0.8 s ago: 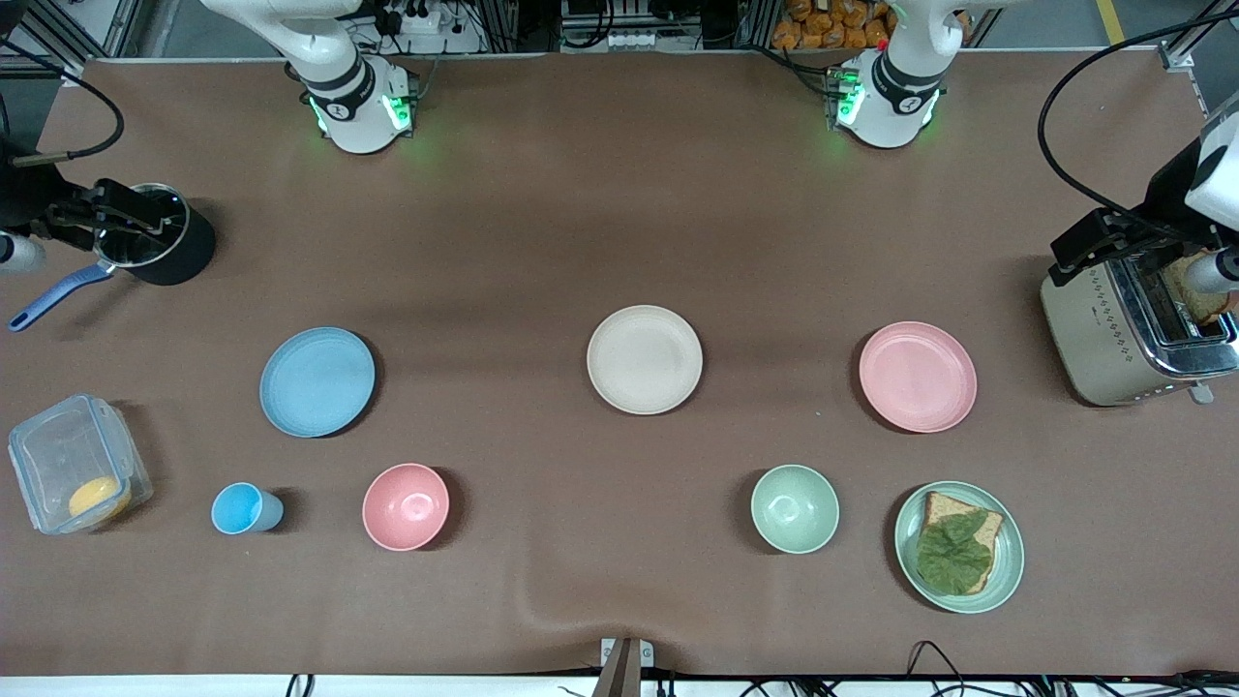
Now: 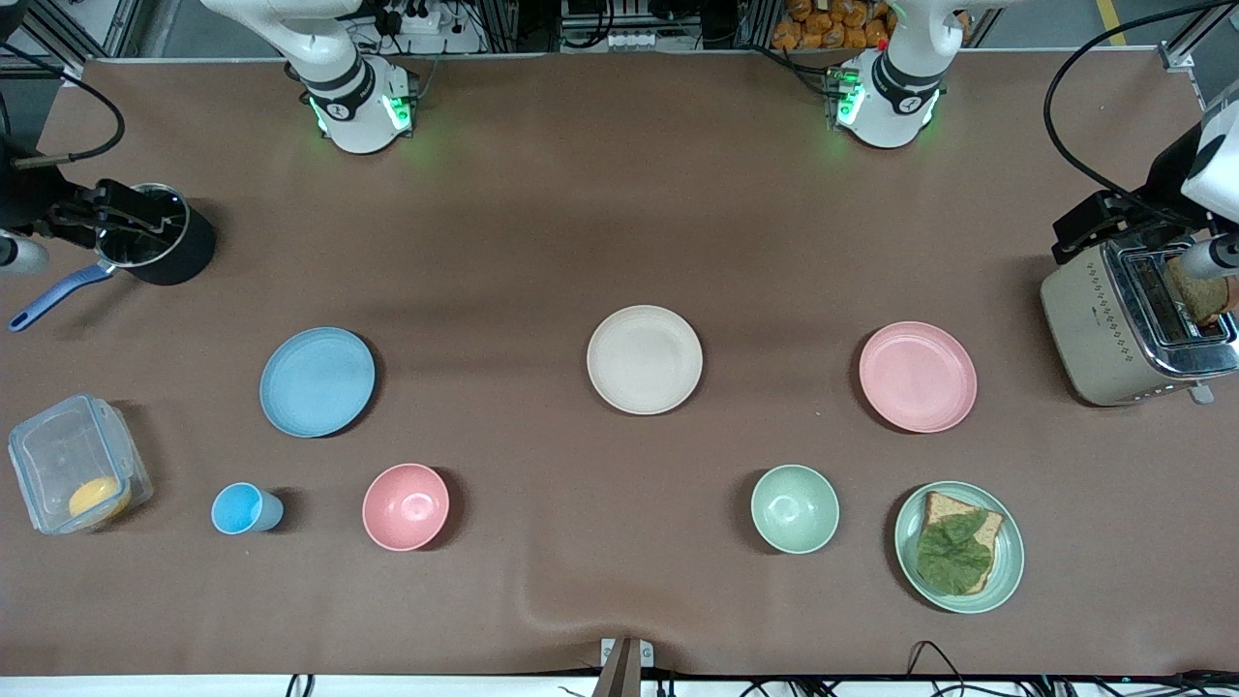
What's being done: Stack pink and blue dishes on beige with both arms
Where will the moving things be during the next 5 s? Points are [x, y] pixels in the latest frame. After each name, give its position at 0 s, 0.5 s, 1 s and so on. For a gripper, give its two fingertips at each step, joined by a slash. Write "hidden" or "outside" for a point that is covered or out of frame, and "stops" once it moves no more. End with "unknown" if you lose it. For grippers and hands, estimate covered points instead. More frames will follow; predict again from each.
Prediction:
pink plate: [918, 376] [918, 376] [918, 376] [918, 376] [918, 376] [918, 376] [918, 378] [897, 373] [812, 352] [712, 328] [651, 322]
blue plate: [317, 381] [317, 381] [317, 381] [317, 381] [317, 381] [314, 380] [316, 381] [312, 381] [316, 376] [323, 370] [345, 367]
robot's left gripper: [1060, 258]/[1142, 245] [1063, 251]/[1147, 237] [1018, 308]/[1091, 295] [970, 347]/[1026, 336] [965, 365]/[1013, 351] [955, 371]/[999, 358] [960, 372]/[976, 367] [958, 368]/[961, 368] [857, 336]/[860, 336] [750, 308]/[753, 308] [707, 317]/[710, 317]
robot's right gripper: [98, 241]/[171, 238] [106, 296]/[165, 304] [170, 333]/[221, 340] [221, 358]/[267, 366] [238, 367]/[282, 375] [262, 367]/[289, 373] [271, 368]/[275, 369] [259, 364]/[262, 364] [248, 352]/[251, 353] [261, 349]/[264, 350] [303, 357]/[305, 357]

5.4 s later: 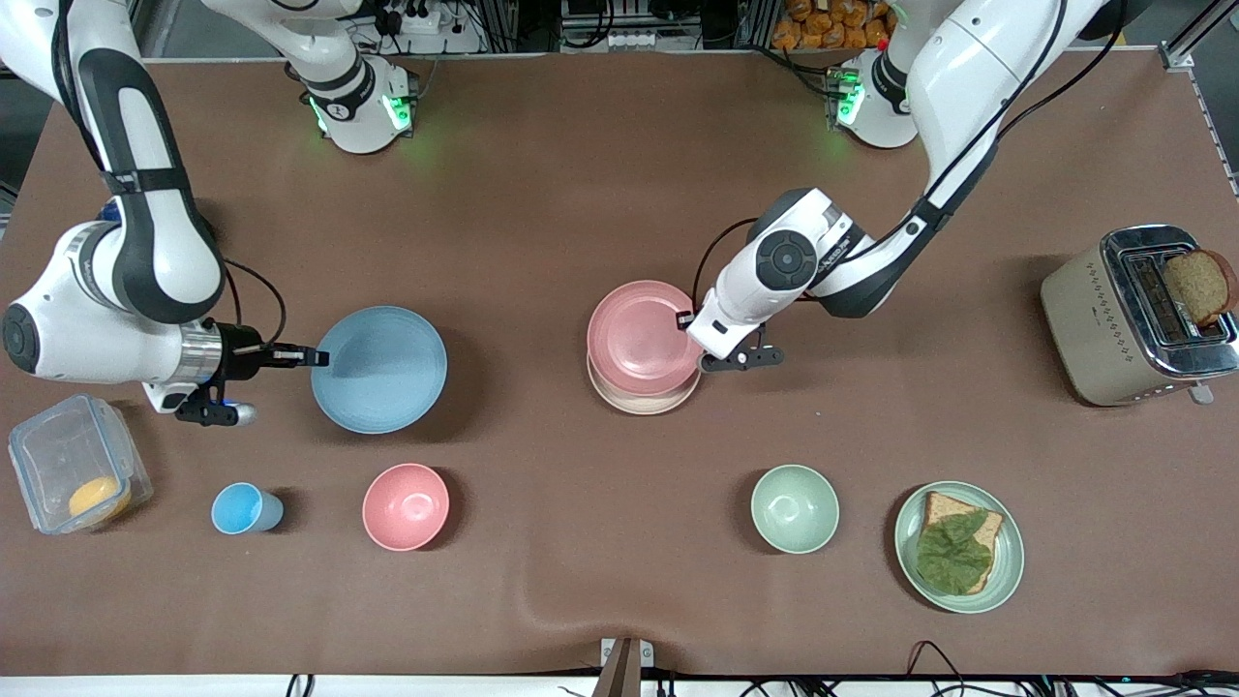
blue plate: [380, 370] [402, 374] [449, 382] [490, 386] [545, 374] [605, 361] [629, 357] [636, 359] stops
robot's left gripper: [699, 330]/[702, 330] [695, 334]/[698, 334] [698, 342]/[700, 342] [687, 348]/[698, 346] [708, 388]/[755, 377] [876, 373]/[941, 352] [983, 348]/[1055, 330] [1039, 321]/[1117, 306] [1038, 306]/[1117, 292] [1035, 298]/[1113, 284] [1021, 282]/[1099, 273]
robot's right gripper: [323, 358]/[326, 358] [349, 356]/[352, 356] [426, 359]/[428, 360] [438, 358]/[440, 359] [480, 351]/[482, 352] [561, 327]/[564, 329] [583, 333]/[585, 334] [586, 330]/[592, 333] [548, 325]/[584, 343] [393, 334]/[440, 346] [314, 326]/[362, 333]

